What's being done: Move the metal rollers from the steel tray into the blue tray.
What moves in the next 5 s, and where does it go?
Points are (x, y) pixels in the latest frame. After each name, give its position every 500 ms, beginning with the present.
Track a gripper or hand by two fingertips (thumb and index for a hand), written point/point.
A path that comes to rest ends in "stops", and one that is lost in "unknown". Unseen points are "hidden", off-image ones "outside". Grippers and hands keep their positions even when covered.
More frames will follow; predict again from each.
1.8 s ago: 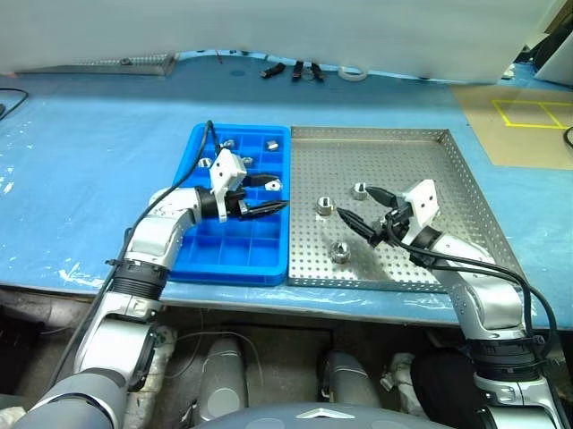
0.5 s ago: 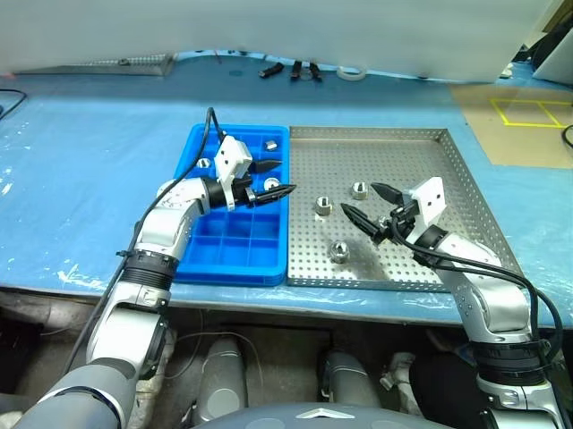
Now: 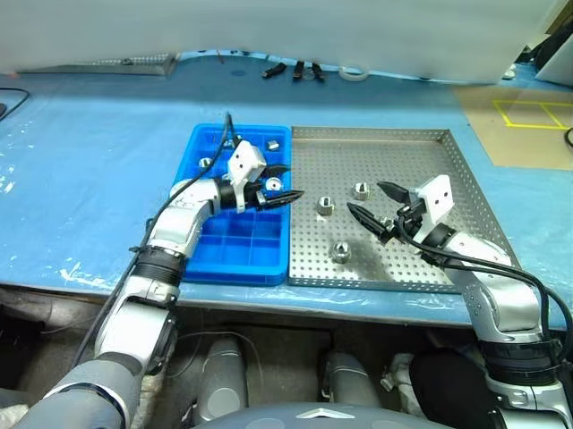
metal roller: (325, 206) (317, 206) (311, 205) (307, 205) (298, 176) (245, 162) (203, 176) (203, 191) (206, 197) (195, 201) (180, 208)
metal roller: (340, 252) (333, 250) (328, 249) (325, 249) (325, 249) (335, 253) (349, 255) (353, 256) (352, 256) (342, 254) (331, 250)
metal roller: (386, 224) (378, 223) (370, 221) (365, 220) (366, 220) (376, 226) hidden hidden (392, 232) (383, 227) (370, 222)
metal roller: (361, 190) (352, 189) (345, 187) (340, 187) (340, 187) hidden hidden hidden (372, 193) (362, 191) (347, 188)
metal roller: hidden hidden (408, 235) (405, 233) hidden hidden hidden hidden hidden (420, 246) (408, 236)
left gripper: (304, 192)/(291, 169) (324, 198)/(319, 173) (309, 217)/(312, 196) (307, 216)/(311, 197) (305, 184)/(303, 167) (256, 170)/(249, 153) (215, 182)/(204, 168) (212, 190)/(192, 174) (252, 182)/(237, 156) (300, 203)/(296, 172) (308, 234)/(310, 203)
right gripper: (346, 203)/(377, 183) (351, 212)/(386, 197) (363, 221)/(401, 208) (366, 218)/(406, 206) (354, 203)/(392, 187) (311, 179)/(343, 156) (273, 174)/(299, 147) (266, 176)/(290, 148) (297, 176)/(325, 150) (341, 200)/(374, 178) (354, 237)/(390, 217)

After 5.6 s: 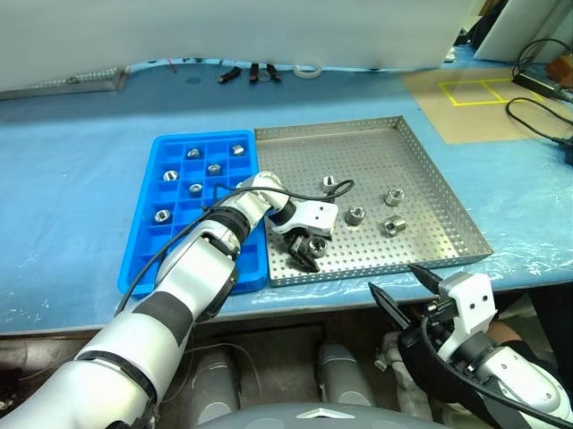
metal roller: (162, 216) (160, 217) hidden (213, 195) (217, 193) (215, 193) (206, 196) (187, 204) (168, 212) (154, 221) (134, 234)
metal roller: (317, 247) (319, 241) (301, 197) (240, 176) (194, 210) (191, 236) (192, 244) (176, 253) (161, 263) (150, 275) (133, 290)
metal roller: (355, 215) (353, 215) (357, 219) (385, 230) (404, 238) (401, 238) (392, 234) (375, 226) (358, 219) (349, 214) (332, 214)
metal roller: (329, 184) (327, 184) (332, 185) hidden hidden hidden hidden hidden hidden hidden (303, 181)
metal roller: (394, 225) (392, 225) (396, 229) hidden hidden hidden hidden hidden (395, 227) (386, 222) (368, 215)
metal roller: (394, 197) (392, 196) (398, 199) hidden hidden hidden hidden hidden (396, 198) (385, 193) (364, 187)
left gripper: (319, 271)/(328, 240) (323, 259)/(327, 234) (308, 211)/(309, 191) (253, 186)/(246, 167) (209, 217)/(198, 200) (201, 235)/(187, 213) (223, 221)/(209, 198) (289, 219)/(276, 194) (354, 216)/(344, 191) (362, 219)/(353, 200) (346, 221)/(338, 206)
right gripper: (369, 282)/(409, 265) (365, 278)/(405, 259) (352, 234)/(388, 208) (304, 201)/(327, 166) (270, 205)/(283, 166) (269, 211)/(280, 172) (291, 211)/(309, 176) (336, 213)/(369, 187) (381, 215)/(428, 197) (397, 219)/(449, 206) (402, 222)/(455, 210)
hand on the left: outside outside outside outside outside outside outside outside (0, 223)/(26, 229) (2, 237)/(51, 252) (2, 261)/(34, 253)

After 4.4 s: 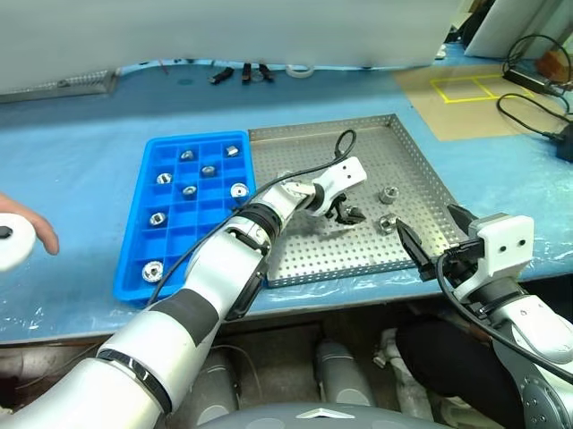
metal roller: (158, 219) (138, 232) (127, 240) hidden hidden hidden hidden (212, 193) hidden hidden (198, 198)
metal roller: (153, 272) (137, 287) (128, 296) hidden hidden hidden (199, 240) (198, 240) (198, 239) (192, 242) (186, 245)
metal roller: (352, 214) (335, 214) (326, 212) (306, 161) (280, 163) (252, 181) (225, 198) (229, 212) (232, 218) (225, 220) (219, 222)
metal roller: hidden (303, 181) (297, 180) (303, 182) hidden hidden hidden hidden hidden hidden (367, 191)
metal roller: (389, 223) (372, 217) (362, 213) (368, 216) hidden hidden hidden hidden hidden hidden hidden
metal roller: (389, 194) (368, 188) (358, 185) (366, 187) hidden hidden hidden hidden hidden hidden (436, 216)
left gripper: (365, 219)/(356, 198) (350, 220)/(341, 204) (341, 219)/(332, 204) (325, 170)/(319, 156) (299, 171)/(293, 157) (272, 188)/(264, 174) (244, 204)/(235, 191) (247, 208)/(234, 189) (268, 189)/(252, 163) (285, 180)/(270, 154) (303, 172)/(287, 145)
right gripper: (396, 219)/(448, 206) (401, 221)/(454, 209) (396, 212)/(449, 199) (367, 189)/(413, 168) (333, 184)/(370, 157) (299, 185)/(328, 152) (265, 185)/(286, 147) (276, 186)/(298, 152) (304, 178)/(330, 150) (325, 177)/(350, 160) (346, 176)/(370, 170)
hand on the left: (2, 232)/(55, 252) (2, 256)/(37, 253) outside outside outside outside outside outside outside outside outside

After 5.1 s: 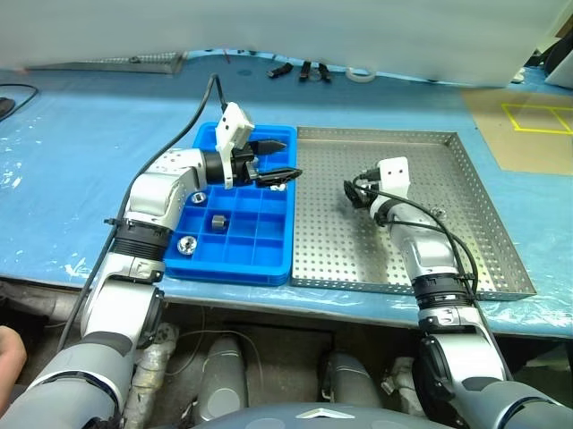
metal roller: (198, 198) (199, 198) (199, 198) (203, 196) (208, 194) (210, 193) hidden hidden hidden hidden (186, 204)
metal roller: (186, 245) (187, 245) (187, 245) (190, 243) (194, 240) (196, 239) hidden hidden hidden hidden (176, 252)
metal roller: (219, 222) (219, 222) (220, 222) (223, 221) (227, 219) (229, 218) hidden hidden hidden hidden (208, 227)
metal roller: (367, 191) (367, 191) (343, 164) (302, 156) (275, 176) (254, 190) (248, 197) (242, 203) (238, 207) stops
metal roller: hidden hidden hidden hidden hidden (441, 253) (432, 247) (423, 242) (416, 234) (403, 215) (390, 197)
metal roller: (436, 216) (436, 216) hidden hidden hidden (446, 222) (436, 217) (425, 212) (418, 209) hidden hidden
left gripper: (302, 172)/(286, 145) (300, 175)/(285, 147) (266, 172)/(251, 145) (231, 177)/(212, 152) (218, 190)/(197, 167) (221, 199)/(200, 176) (266, 205)/(252, 178) (311, 210)/(304, 179) (334, 212)/(333, 179) (319, 202)/(315, 169) (304, 192)/(297, 160)
right gripper: (345, 181)/(368, 174) (352, 188)/(369, 179) (327, 163)/(346, 155) (285, 157)/(305, 148) (258, 180)/(276, 168) (250, 198)/(269, 184) (307, 207)/(330, 196) (363, 216)/(391, 209) (400, 226)/(429, 223) (386, 210)/(413, 205) (372, 194)/(397, 188)

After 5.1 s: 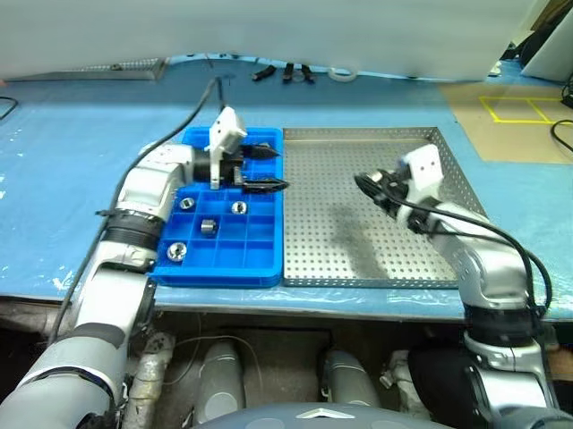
metal roller: (187, 204) (206, 196) (218, 191) (225, 189) (221, 190) (218, 192) (200, 197) hidden hidden (187, 203) (200, 199)
metal roller: (176, 252) (193, 243) (205, 236) (209, 233) (207, 234) (205, 236) (189, 242) hidden hidden (177, 250) (189, 245)
metal roller: (209, 227) (226, 221) (237, 216) (243, 214) (239, 215) (237, 216) (218, 222) (204, 228) (206, 227) (209, 226) (221, 222)
metal roller: (239, 207) (257, 204) (268, 201) (273, 201) (270, 201) (268, 201) (247, 204) (233, 207) (236, 207) (239, 207) hidden
metal roller: (373, 180) (304, 173) (270, 191) (288, 206) (291, 224) (288, 223) (270, 224) (257, 226) (259, 226) (262, 225) (273, 226)
metal roller: hidden hidden (458, 230) (464, 232) (461, 231) (456, 228) (429, 214) (410, 204) (401, 199) (392, 194) (340, 191)
left gripper: (289, 184)/(279, 155) (239, 190)/(223, 162) (217, 200)/(194, 176) (219, 208)/(196, 185) (227, 205)/(205, 181) (244, 193)/(225, 169) (305, 182)/(293, 154) (326, 188)/(318, 158) (310, 187)/(301, 159) (295, 187)/(284, 159) (260, 195)/(244, 169)
right gripper: (355, 177)/(380, 171) (289, 178)/(306, 166) (258, 199)/(270, 185) (274, 212)/(288, 198) (278, 215)/(290, 198) (303, 198)/(319, 181) (375, 170)/(401, 160) (397, 198)/(415, 186) (388, 194)/(406, 184) (379, 191)/(397, 182) (323, 192)/(340, 181)

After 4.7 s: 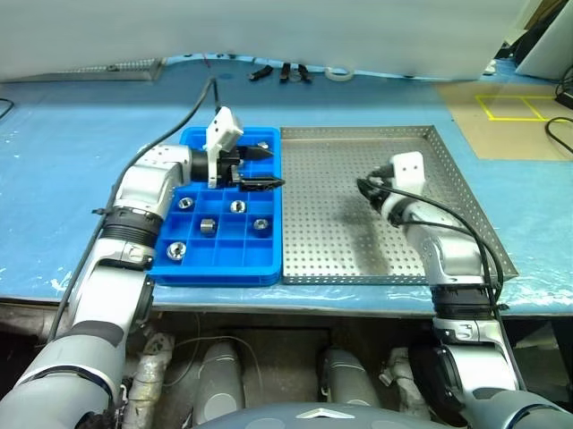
metal roller: (185, 204) (210, 195) (236, 187) (239, 187) (236, 187) (230, 187) (211, 192) (193, 198) (194, 197) (196, 196) (202, 194)
metal roller: (176, 251) (198, 240) (221, 230) (224, 229) (220, 228) (213, 228) (196, 236) (180, 244) (181, 243) (182, 243) (188, 240)
metal roller: (208, 226) (230, 219) (254, 212) (256, 212) (253, 212) (247, 211) (230, 215) (214, 221) (215, 220) (217, 220) (222, 219)
metal roller: (237, 206) hidden (285, 200) (284, 198) hidden hidden hidden hidden (359, 184) (334, 168) (303, 159)
metal roller: (261, 225) (281, 226) hidden hidden hidden (295, 220) (281, 221) (266, 222) (267, 222) (269, 222) (274, 222)
metal roller: (373, 183) (318, 196) (277, 219) (272, 230) (267, 237) (263, 241) (249, 245) (235, 249) (237, 249) (238, 249) (243, 248)
left gripper: (285, 182)/(273, 155) (243, 204)/(224, 179) (211, 222)/(186, 199) (217, 215)/(193, 192) (227, 200)/(204, 177) (240, 180)/(219, 157) (274, 172)/(258, 148) (305, 175)/(293, 148) (283, 175)/(270, 150) (260, 177)/(245, 152) (235, 181)/(217, 159)
right gripper: (357, 181)/(376, 173) (300, 199)/(317, 186) (256, 227)/(270, 211) (250, 239)/(262, 224) (260, 223)/(273, 209) (281, 188)/(297, 176) (323, 180)/(341, 169) (362, 192)/(379, 181) (343, 185)/(360, 173) (318, 171)/(336, 159) (286, 164)/(305, 152)
hand on the right: outside outside (393, 148)/(381, 144) (319, 184)/(308, 179) outside outside outside outside outside outside outside

